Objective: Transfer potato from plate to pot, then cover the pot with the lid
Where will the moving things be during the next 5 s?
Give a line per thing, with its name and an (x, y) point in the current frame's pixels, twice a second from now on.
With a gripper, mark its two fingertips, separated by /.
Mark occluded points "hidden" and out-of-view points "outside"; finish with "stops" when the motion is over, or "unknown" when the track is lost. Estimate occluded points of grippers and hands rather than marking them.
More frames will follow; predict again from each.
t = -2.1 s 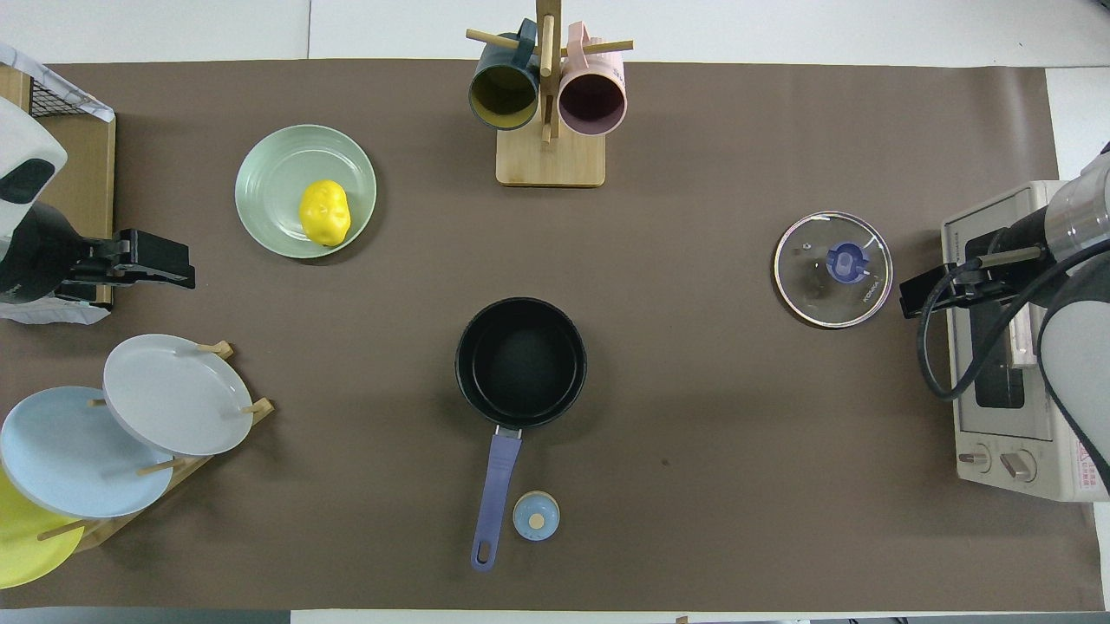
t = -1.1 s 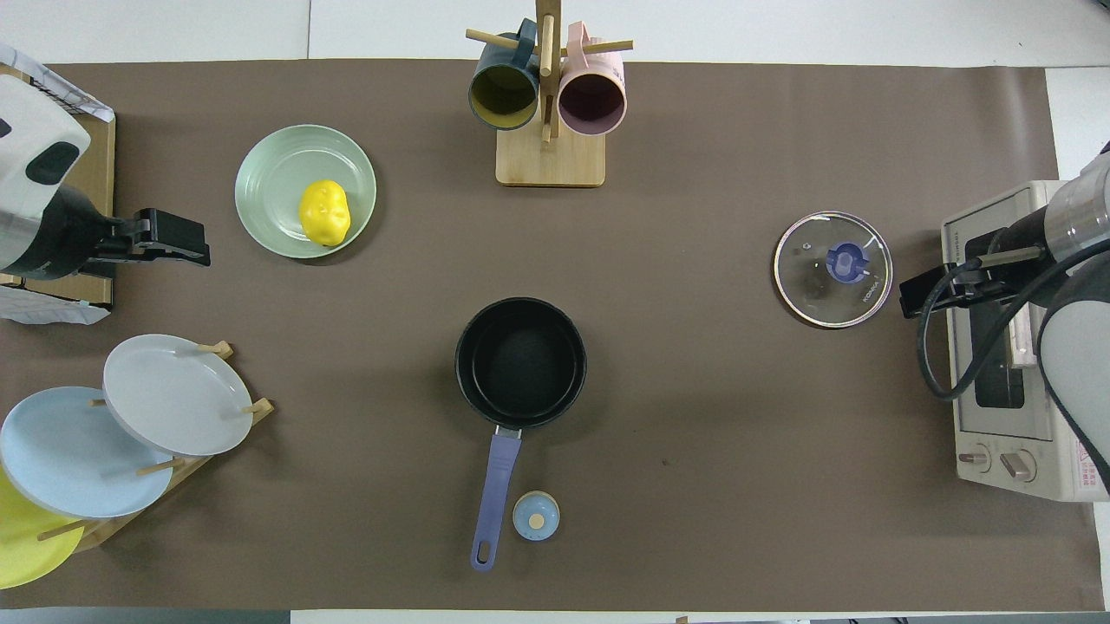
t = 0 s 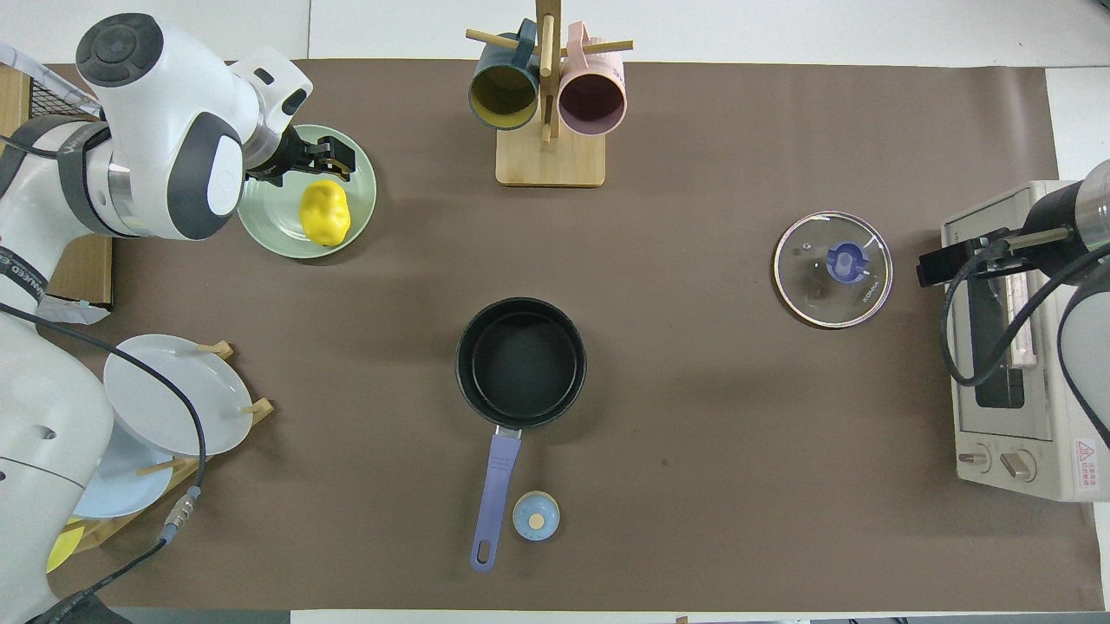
yellow potato: (324, 211) (324, 212) (324, 215) (322, 216) (309, 213) (322, 218) (435, 296) (501, 364) (509, 384) hidden (506, 371)
glass lid with blue knob: (832, 269) (832, 269) (832, 269) (832, 269) (832, 269) (833, 269) (837, 266) (841, 263) (836, 240) (801, 236) (745, 247)
robot's left gripper: (341, 171)/(279, 176) (344, 183)/(283, 190) (349, 196)/(290, 206) (341, 199)/(297, 207) (326, 193)/(284, 201) (342, 192)/(291, 208) (490, 280)/(442, 298) (516, 333)/(471, 350) (526, 355)/(483, 371) (531, 357)/(475, 378) (518, 344)/(454, 370)
robot's right gripper: (1012, 260)/(924, 274) (936, 209)/(863, 222) (881, 223)/(819, 239) (863, 238)/(806, 258) (861, 248)/(808, 269) (858, 251)/(815, 268) (849, 256)/(820, 268) (852, 251)/(822, 263) (849, 226)/(817, 240) (814, 222)/(780, 236) (770, 228)/(732, 240)

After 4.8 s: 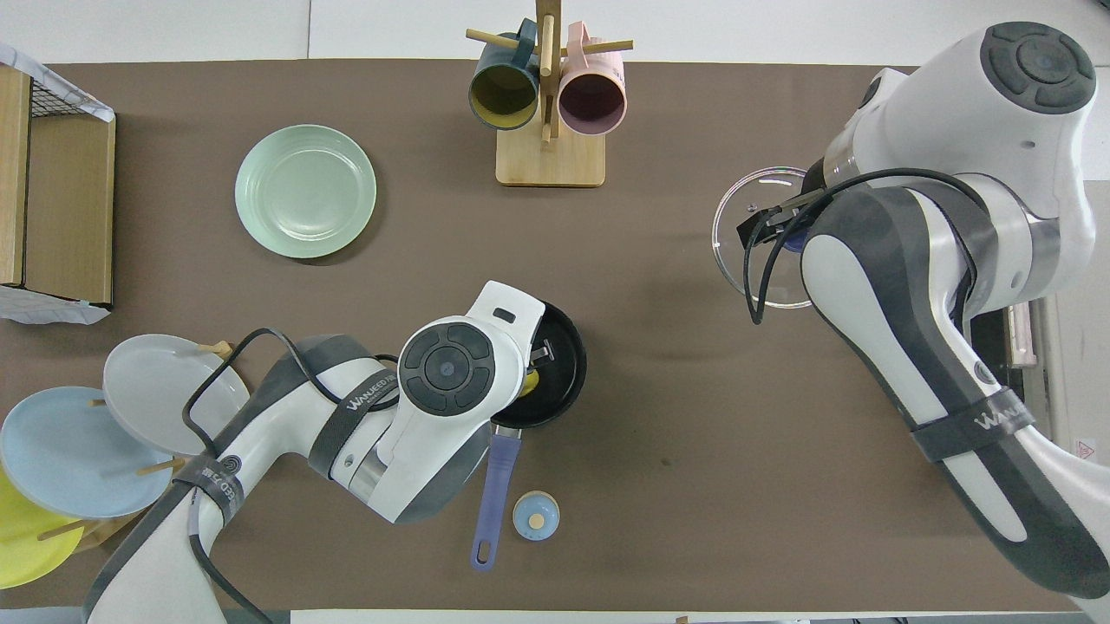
glass lid with blue knob: (782, 237) (703, 258) (612, 287) (544, 326) (519, 354) (519, 349) (519, 351) stops
robot's left gripper: (533, 355)/(471, 378) (471, 311)/(399, 340) (289, 285)/(199, 304) (175, 290)/(79, 307) (167, 289)/(72, 307) (190, 267)/(99, 281) (172, 235)/(78, 247) (151, 273)/(58, 274) (148, 264)/(54, 267) stops
robot's right gripper: (796, 224)/(760, 236) (718, 245)/(679, 254) (635, 277)/(599, 282) (552, 318)/(516, 322) (514, 334)/(481, 339) (536, 329)/(504, 332) (538, 337)/(506, 341) (534, 341)/(503, 344) (535, 344)/(504, 347) (534, 345)/(503, 349) (531, 352)/(500, 355)

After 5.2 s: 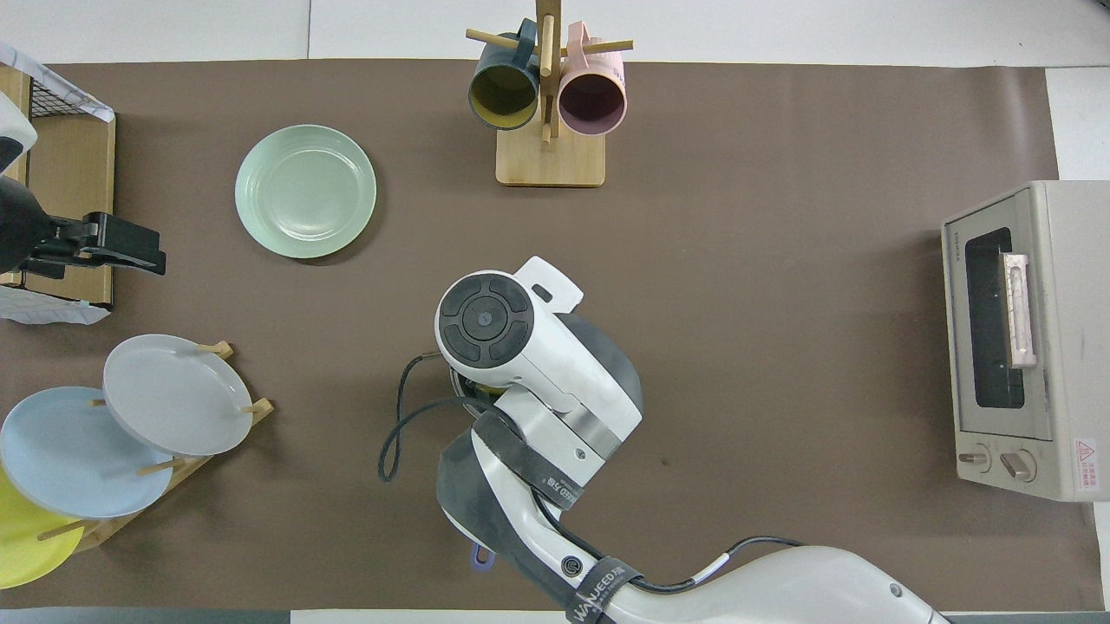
robot's right gripper: (531, 354)/(500, 357) (530, 354)/(499, 357) (533, 354)/(493, 358) (529, 354)/(498, 357) (530, 353)/(499, 357) (534, 351)/(503, 355) (552, 343)/(487, 352) (597, 291)/(520, 293) (842, 242)/(751, 253) (1001, 274)/(905, 297) (1048, 295)/(952, 312)

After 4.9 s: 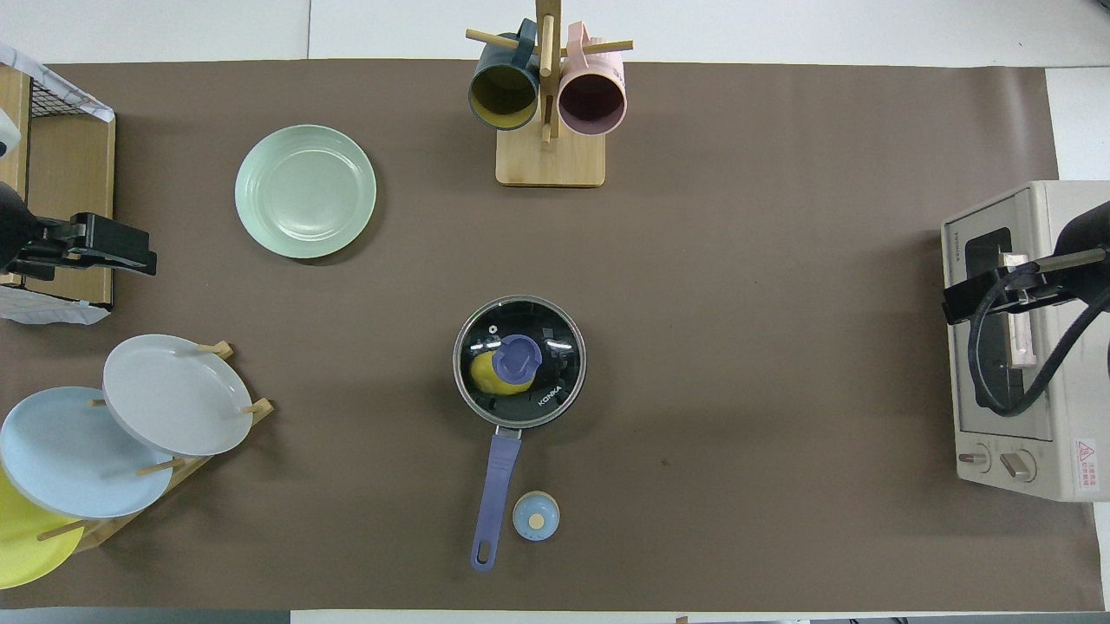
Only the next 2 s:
robot's right gripper: (1049, 293)/(952, 311) (1064, 296)/(967, 311) (1086, 302)/(987, 314) stops

